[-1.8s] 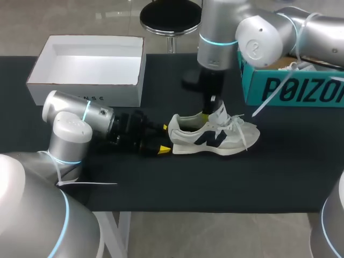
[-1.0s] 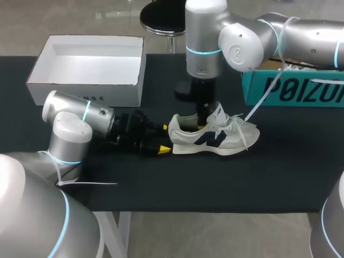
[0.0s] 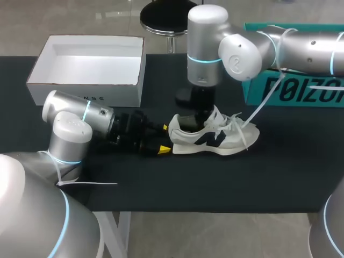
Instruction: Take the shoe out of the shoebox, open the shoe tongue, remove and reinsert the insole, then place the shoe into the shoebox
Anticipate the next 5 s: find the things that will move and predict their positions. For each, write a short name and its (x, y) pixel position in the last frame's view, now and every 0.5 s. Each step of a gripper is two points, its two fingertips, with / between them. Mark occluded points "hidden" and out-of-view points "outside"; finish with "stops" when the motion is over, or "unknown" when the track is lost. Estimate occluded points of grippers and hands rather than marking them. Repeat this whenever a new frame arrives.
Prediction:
robot's right gripper: (201, 139)/(203, 132) (200, 140)/(201, 138) (200, 139)/(201, 138) (201, 135)/(201, 134) (203, 126)/(203, 125) (205, 123)/(206, 123) (202, 132)/(205, 126) (200, 135)/(206, 122) (198, 139)/(203, 126) (197, 144)/(202, 134) (197, 145)/(202, 130)

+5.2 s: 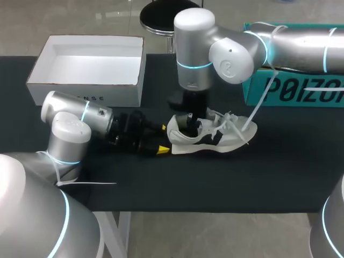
robot's right gripper: (196, 143)/(201, 127) (195, 143)/(201, 128) (198, 137)/(199, 135) (197, 136)/(197, 136) (200, 132)/(200, 132) (203, 130)/(203, 129) (200, 132)/(208, 118) (200, 127)/(210, 108) (198, 115)/(207, 95) (191, 111)/(194, 98) (188, 119)/(188, 119)

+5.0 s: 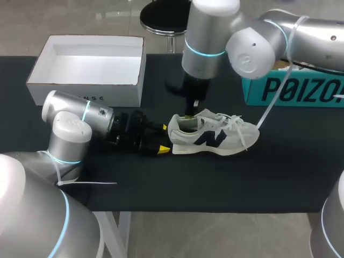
robot's right gripper: (188, 118)/(188, 118) (189, 125)/(189, 125) (197, 127)/(197, 127) (207, 123)/(207, 123) (217, 125)/(218, 125) (225, 127)/(225, 127) (233, 117)/(233, 117) (227, 115)/(227, 115) (214, 108)/(214, 108) (204, 114)/(204, 114) (201, 123)/(201, 123)

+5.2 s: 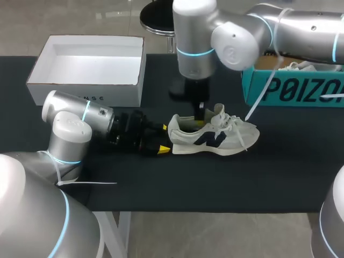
black insole with white logo: (213, 138) (213, 138) (213, 138) (213, 138) (213, 138) (213, 136) (213, 135) (214, 134) (214, 133) (216, 130) (217, 124)
robot's right gripper: (201, 124)/(201, 124) (201, 130)/(202, 123) (203, 137)/(204, 130) (203, 139)/(203, 134) (203, 136)/(203, 134) (200, 131)/(200, 131) (200, 128)/(201, 127) (201, 121)/(201, 120) (207, 123)/(208, 122) (212, 118)/(213, 118) (218, 111)/(218, 111)

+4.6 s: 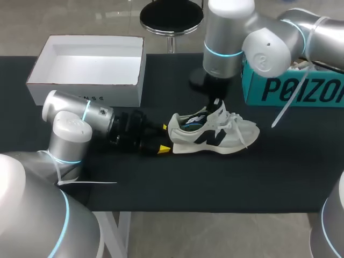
black insole with white logo: (216, 129) (218, 123) (212, 123) (205, 119) (198, 115) (192, 107) (195, 92) (198, 78) (201, 66) (205, 63) (210, 64)
robot's right gripper: (214, 116)/(214, 115) (217, 111)/(217, 110) (209, 111)/(210, 111) (201, 107)/(202, 107) (194, 103)/(194, 103) (187, 90)/(187, 90) (193, 75)/(193, 75) (200, 62)/(200, 62) (202, 48)/(203, 48) stops

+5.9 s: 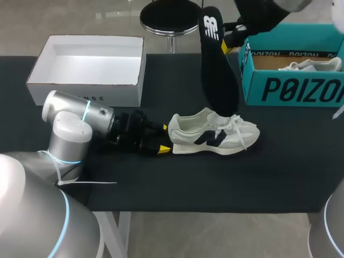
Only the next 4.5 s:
black insole with white logo: (218, 67) (230, 77) (243, 86) (243, 84) stops
robot's left gripper: (172, 136)/(170, 150) (172, 136)/(170, 150) (172, 136)/(170, 150) (172, 136)/(170, 150) (172, 136)/(170, 150) (169, 131)/(166, 151) (162, 116)/(155, 137) (170, 115)/(159, 132) (167, 112)/(155, 127) (157, 106)/(147, 124)
robot's right gripper: (223, 50)/(223, 50) (235, 66)/(236, 65) (250, 74)/(250, 74) (249, 69)/(249, 69) stops

